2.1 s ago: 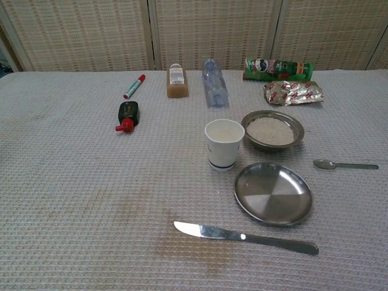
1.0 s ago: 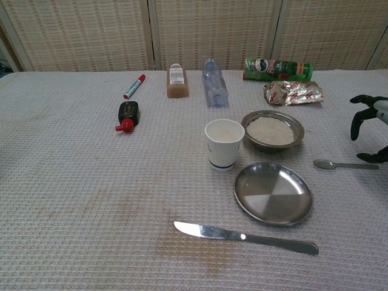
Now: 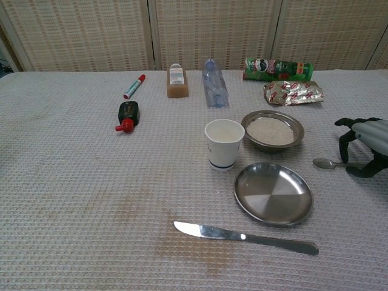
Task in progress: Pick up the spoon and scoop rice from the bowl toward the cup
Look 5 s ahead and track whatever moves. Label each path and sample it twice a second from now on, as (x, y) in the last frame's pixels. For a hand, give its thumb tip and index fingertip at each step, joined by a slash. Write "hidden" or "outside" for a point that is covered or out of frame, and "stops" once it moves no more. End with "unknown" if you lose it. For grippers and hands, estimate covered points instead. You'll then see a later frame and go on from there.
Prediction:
clear plastic spoon: (343, 164) (343, 164) (342, 164) (341, 165) (338, 162) (336, 159) (336, 158) (339, 150) (337, 122) (314, 105) (295, 118)
five-fingered robot hand: (347, 169)/(345, 162) (348, 166)/(345, 160) (346, 167)/(345, 162) (345, 168)/(343, 162) (342, 165)/(342, 160) (341, 162)/(340, 156) (342, 161)/(341, 155) (348, 153)/(347, 148) (348, 125)/(347, 118) (325, 105)/(323, 99) (306, 117)/(303, 112)

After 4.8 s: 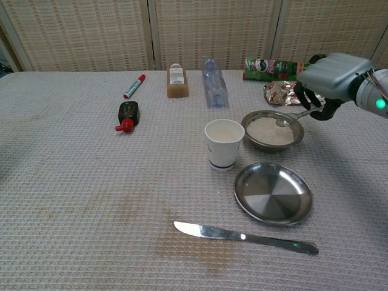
clear plastic spoon: (299, 115) (288, 122) (279, 128) (275, 132) (283, 121) (262, 111) (244, 118) (236, 110) (233, 112) (253, 119) (277, 140)
five-fingered robot hand: (311, 114)/(308, 109) (299, 121)/(296, 116) (289, 128)/(287, 123) (283, 132)/(281, 127) (293, 121)/(292, 116) (275, 111)/(272, 105) (256, 115)/(253, 110) (250, 102)/(245, 98) (244, 102)/(239, 99) (266, 112)/(261, 108) (287, 139)/(282, 133)

